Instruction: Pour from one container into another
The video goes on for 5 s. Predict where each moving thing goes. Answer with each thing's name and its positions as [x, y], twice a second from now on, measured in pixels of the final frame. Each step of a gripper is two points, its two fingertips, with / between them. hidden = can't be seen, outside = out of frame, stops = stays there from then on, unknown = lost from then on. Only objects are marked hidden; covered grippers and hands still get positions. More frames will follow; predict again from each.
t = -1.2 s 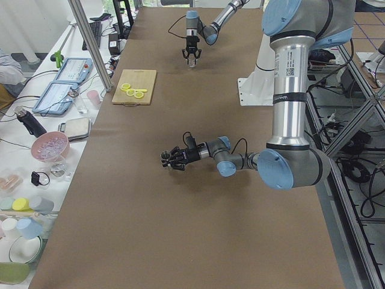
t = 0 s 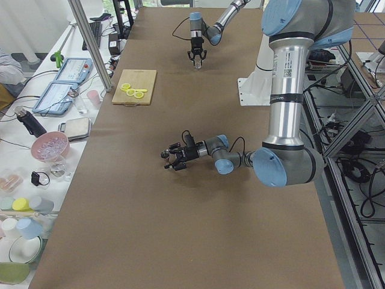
robot's left gripper: [164, 167]/[162, 156] [166, 166]/[163, 151] [168, 163]/[165, 148] [169, 152]/[166, 137] [170, 125]/[169, 112] [165, 111]/[165, 97] [151, 128]/[151, 113] [137, 166]/[140, 149] [164, 207]/[169, 186] [188, 231]/[191, 207] [203, 241]/[202, 217]
robot's right gripper: [201, 67]/[195, 67] [204, 67]/[197, 67] [204, 67]/[197, 67] [206, 66]/[196, 67] [207, 66]/[195, 67] [207, 64]/[195, 65] [196, 56]/[183, 56] [174, 39]/[165, 36] [169, 27]/[165, 21] [173, 19]/[171, 13] [180, 15]/[179, 9]

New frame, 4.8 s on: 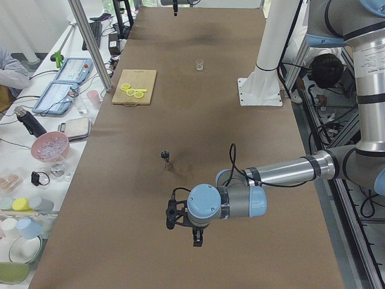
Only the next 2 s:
robot's left gripper: [200, 239]/[200, 215] [205, 244]/[204, 219] [206, 245]/[204, 220] [212, 242]/[210, 217] [219, 239]/[216, 213]
robot's right gripper: [178, 16]/[177, 10] [183, 14]/[182, 8] [186, 10]/[185, 5] [186, 6]/[185, 2] [186, 5]/[185, 1]

